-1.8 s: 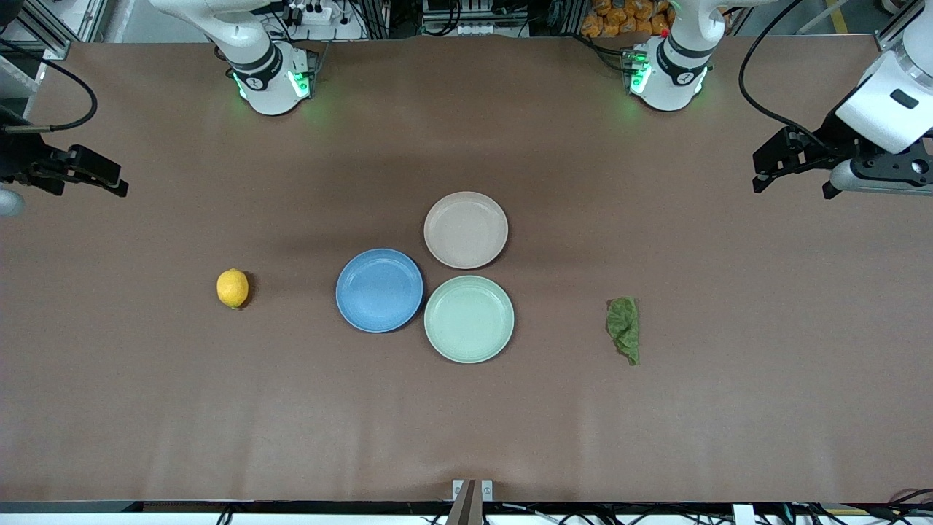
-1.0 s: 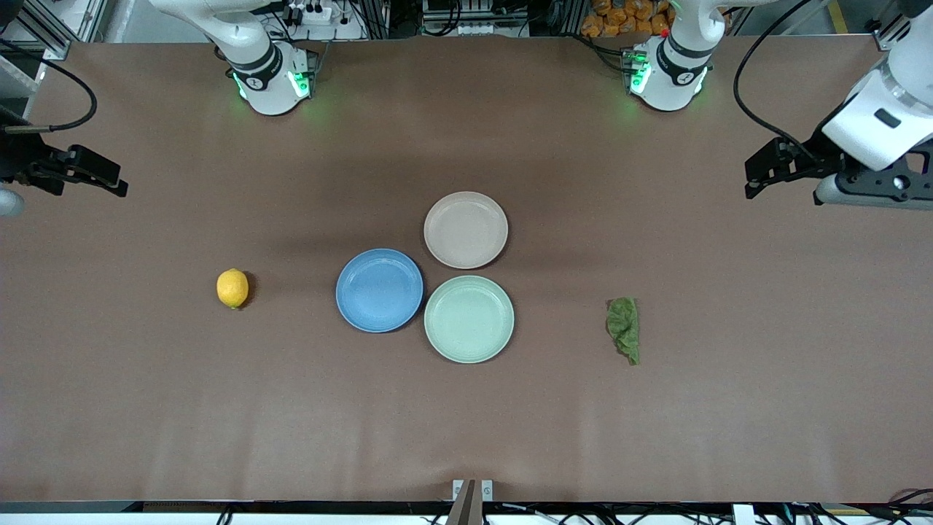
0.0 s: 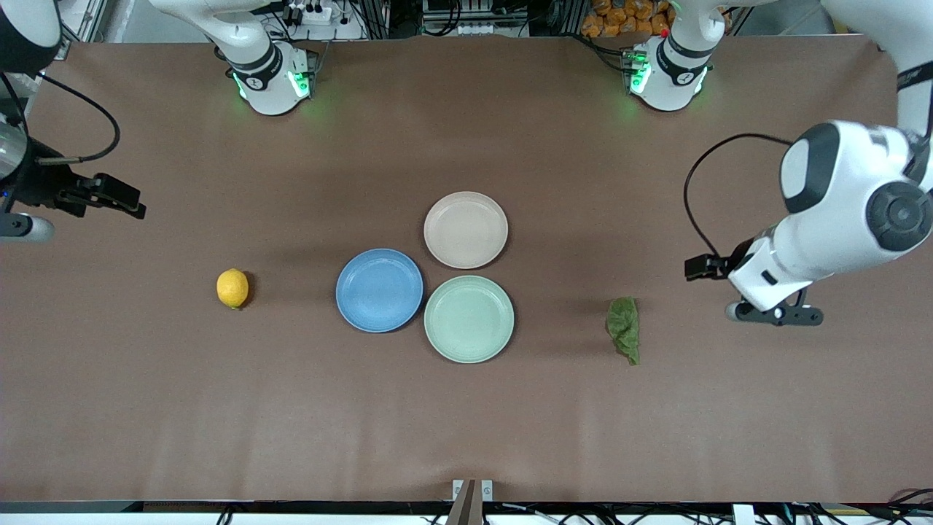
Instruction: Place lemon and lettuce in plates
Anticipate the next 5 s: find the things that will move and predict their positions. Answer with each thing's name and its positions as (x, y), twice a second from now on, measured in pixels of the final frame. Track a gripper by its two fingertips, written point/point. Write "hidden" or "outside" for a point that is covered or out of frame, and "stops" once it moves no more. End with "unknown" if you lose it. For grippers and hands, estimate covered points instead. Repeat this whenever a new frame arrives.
yellow lemon: (232, 289) (232, 289) (232, 289) (232, 289) (232, 289) (232, 289) (232, 290) (233, 290) (249, 294) (299, 295) (334, 288)
robot's left gripper: (690, 276)/(738, 280) (651, 309)/(693, 309) (617, 316)/(656, 317) (611, 323)/(649, 322) (605, 327)/(642, 325) (607, 329)/(637, 327) (622, 330)/(626, 330) (610, 330)/(611, 330) (567, 302)/(568, 302) (520, 269)/(521, 269) (479, 232)/(480, 231)
robot's right gripper: (87, 211)/(142, 212) (127, 235)/(176, 237) (166, 253)/(209, 255) (191, 266)/(230, 269) (208, 280)/(245, 282) (217, 287)/(252, 290) (223, 291)/(254, 293) (228, 293)/(251, 294) (239, 294)/(263, 295) (297, 296)/(320, 298) (331, 285)/(355, 287)

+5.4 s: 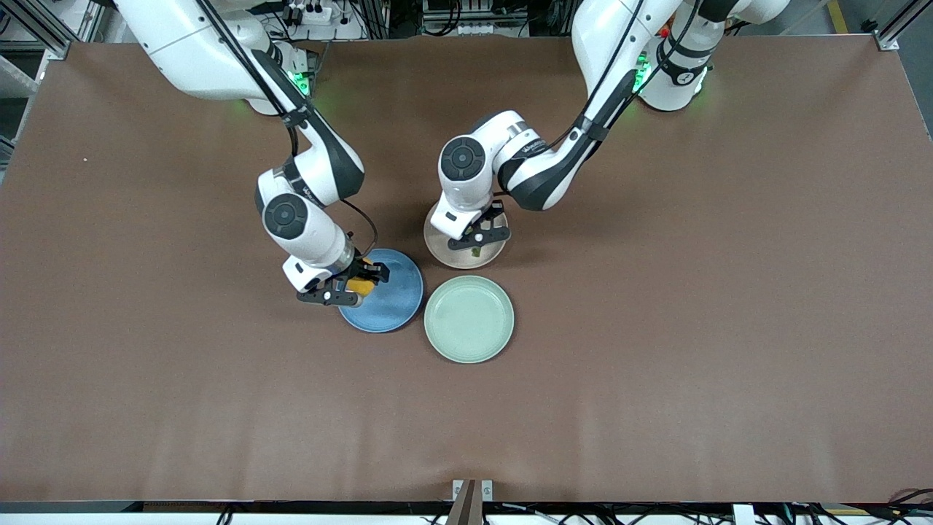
robot's left gripper: (471, 223)/(476, 222) (461, 228)/(491, 220) (493, 265)/(530, 252) (564, 305)/(603, 295) (632, 321)/(675, 318) (645, 320)/(687, 325) (650, 319)/(693, 324) (666, 295)/(708, 298) (661, 269)/(702, 273) (676, 253)/(719, 255) (705, 251)/(757, 251)
robot's right gripper: (354, 280)/(377, 281) (359, 286)/(382, 287) (365, 286)/(388, 288) (357, 287)/(392, 290) (358, 291)/(395, 296) (334, 291)/(374, 299) (274, 307)/(316, 313) (196, 303)/(243, 308) (145, 285)/(195, 288) (96, 252)/(148, 258) (65, 219)/(121, 224)

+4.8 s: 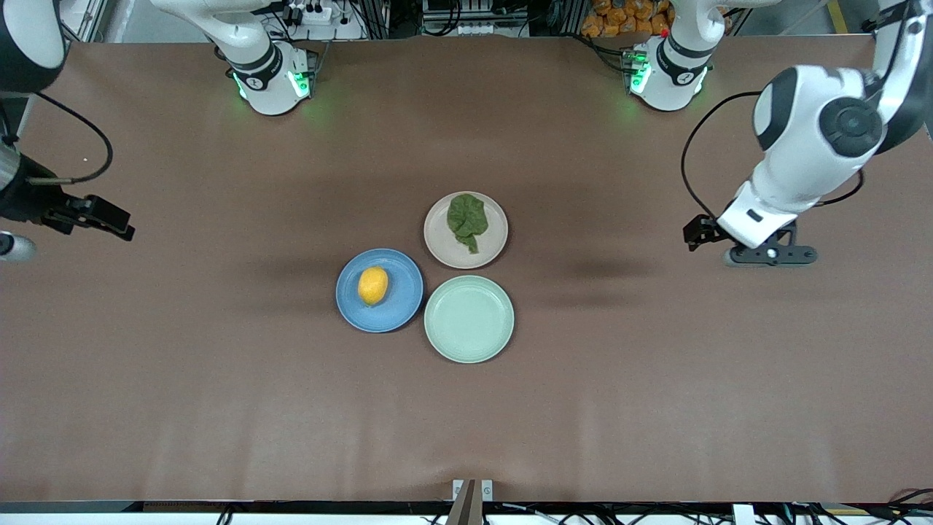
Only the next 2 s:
robot's left gripper: (692, 249)/(740, 249) (722, 238)/(777, 238) (741, 204)/(801, 206) (754, 182)/(817, 184) (755, 177)/(818, 180)
robot's right gripper: (75, 230)/(130, 235) (52, 204)/(110, 209) (63, 183)/(121, 188) (59, 182)/(118, 187) (52, 181)/(112, 186)

